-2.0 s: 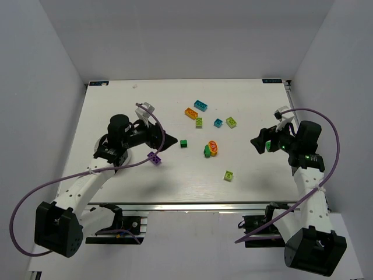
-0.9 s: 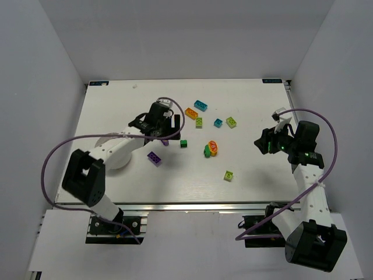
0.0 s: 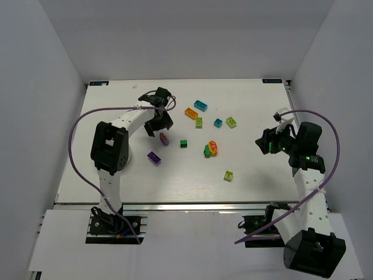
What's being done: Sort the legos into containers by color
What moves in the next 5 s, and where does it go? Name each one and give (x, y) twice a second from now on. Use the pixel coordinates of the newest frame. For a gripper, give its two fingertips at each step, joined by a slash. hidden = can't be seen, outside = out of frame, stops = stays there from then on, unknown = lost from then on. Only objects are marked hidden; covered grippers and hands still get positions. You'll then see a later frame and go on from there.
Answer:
purple rounded lego with orange print: (164, 139) (164, 139) (164, 139) hidden hidden hidden (122, 142) hidden hidden hidden hidden
purple rectangular lego brick: (154, 158) (154, 158) (154, 158) (154, 158) (154, 158) (154, 158) (154, 158) (154, 158) (154, 158) (154, 158) (149, 151)
robot's left gripper: (154, 136)/(167, 129) (158, 140)/(168, 135) (161, 137)/(165, 136) (133, 117)/(139, 117) (121, 125)/(126, 125) (116, 131)/(121, 130) (111, 133)/(125, 130) (146, 129)/(157, 127) (144, 160)/(161, 151) (148, 160)/(161, 153) (152, 157)/(158, 154)

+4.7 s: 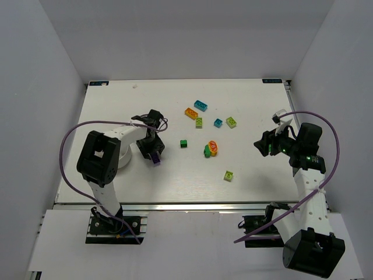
purple rectangular lego brick: (155, 158) (145, 145) (135, 135) (126, 136) (123, 138) (122, 139) (121, 140) hidden hidden hidden hidden
robot's left gripper: (150, 159)/(159, 153) (151, 145)/(158, 143) (126, 134)/(133, 132) (118, 133)/(124, 132) (115, 132)/(121, 131) (111, 133)/(122, 132) (139, 124)/(142, 123) (170, 145)/(180, 148) (171, 138)/(182, 143) (170, 138)/(183, 140) (174, 138)/(185, 138)
robot's right gripper: (255, 143)/(265, 137) (255, 143)/(265, 137) (255, 143)/(265, 137) (255, 143)/(265, 137) (255, 143)/(265, 137) (255, 143)/(265, 137) (249, 146)/(254, 141) (219, 144)/(228, 134) (212, 141)/(219, 133) (210, 138)/(218, 128) (222, 129)/(224, 127)

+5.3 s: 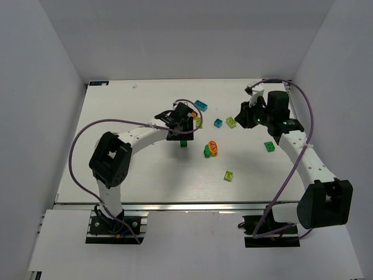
robot's left gripper: (176, 139)/(190, 138) (175, 143)/(189, 143) (177, 144)/(187, 144) (178, 143)/(184, 143) (131, 125)/(138, 121) (92, 132)/(98, 126) (95, 140)/(101, 134) (97, 144)/(102, 138) (94, 144)/(104, 133) (125, 126)/(135, 119) (151, 139)/(160, 138)
robot's right gripper: (235, 119)/(239, 116) (238, 119)/(243, 117) (240, 120)/(245, 118) (240, 121)/(244, 119) (239, 121)/(244, 119) (240, 121)/(244, 119) (242, 121)/(246, 118) (243, 121)/(247, 119) (240, 124)/(248, 119) (232, 138)/(238, 128) (222, 152)/(221, 134)

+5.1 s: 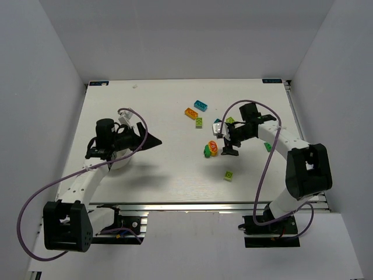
green rounded lego: (207, 151) (207, 151) (206, 151) (206, 150) (205, 144) (198, 144) (199, 145) (199, 143) (190, 138) (174, 129) hidden
yellow-orange rounded lego with red print: (213, 148) (213, 148) (212, 148) (212, 148) (211, 142) (205, 142) (206, 143) (207, 142) (208, 143) (211, 143) (212, 145)
robot's left gripper: (152, 143)/(161, 142) (152, 145)/(161, 144) (151, 145)/(161, 144) (152, 146)/(162, 145) (163, 148)/(172, 147) (187, 144)/(195, 142) (198, 147)/(204, 146) (198, 146)/(205, 144) (198, 144)/(203, 143) (172, 130)/(178, 129) (110, 131)/(119, 128)
robot's right gripper: (221, 154)/(218, 137) (214, 153)/(210, 137) (214, 154)/(210, 139) (213, 155)/(209, 141) (212, 151)/(210, 139) (204, 150)/(205, 136) (204, 151)/(206, 137) (205, 150)/(207, 136) (205, 149)/(208, 135) (209, 150)/(213, 136) (211, 151)/(215, 137)

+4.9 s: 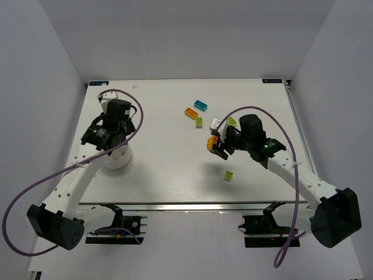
yellow-orange rounded lego with red print: (212, 144) (212, 146) (211, 148) (211, 149) (210, 150) (210, 150) (209, 152) (199, 156) (156, 141) (136, 138) (133, 137)
robot's left gripper: (120, 128)/(129, 125) (89, 134)/(97, 130) (88, 135)/(95, 131) (93, 138)/(100, 134) (98, 141)/(106, 137) (97, 143)/(109, 138) (93, 136)/(103, 130) (119, 120)/(133, 116) (116, 130)/(131, 126) (121, 136)/(134, 129) (125, 137)/(135, 131)
robot's right gripper: (210, 150)/(215, 136) (210, 153)/(214, 139) (209, 155)/(213, 140) (209, 156)/(212, 142) (209, 158)/(212, 143) (209, 158)/(212, 143) (208, 158)/(211, 144) (199, 165)/(199, 150) (150, 149)/(152, 135) (135, 142)/(136, 127) (131, 144)/(132, 129)

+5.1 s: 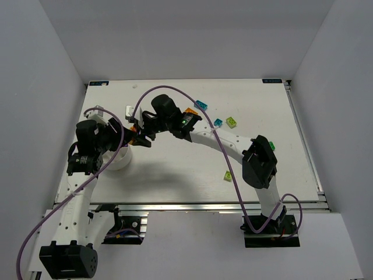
yellow-orange rounded lego with red print: (132, 136) (133, 136) (128, 134) (109, 132) hidden hidden hidden (111, 147) (111, 148) hidden hidden
robot's left gripper: (127, 137)/(135, 132) (131, 136)/(136, 133) (125, 135)/(131, 132) (101, 136)/(108, 131) (98, 140)/(106, 136) (100, 140)/(107, 135) (100, 140)/(107, 136) (98, 142)/(108, 135) (114, 129)/(116, 129) (133, 136)/(147, 138) (131, 135)/(146, 137)
robot's right gripper: (132, 144)/(133, 129) (134, 144)/(134, 129) (134, 147)/(135, 128) (158, 144)/(158, 144) (174, 134)/(174, 134) (177, 134)/(177, 134) (183, 132)/(183, 132) (184, 132)/(184, 132) (193, 130)/(201, 118) (238, 128)/(254, 124) (245, 130)/(255, 125)

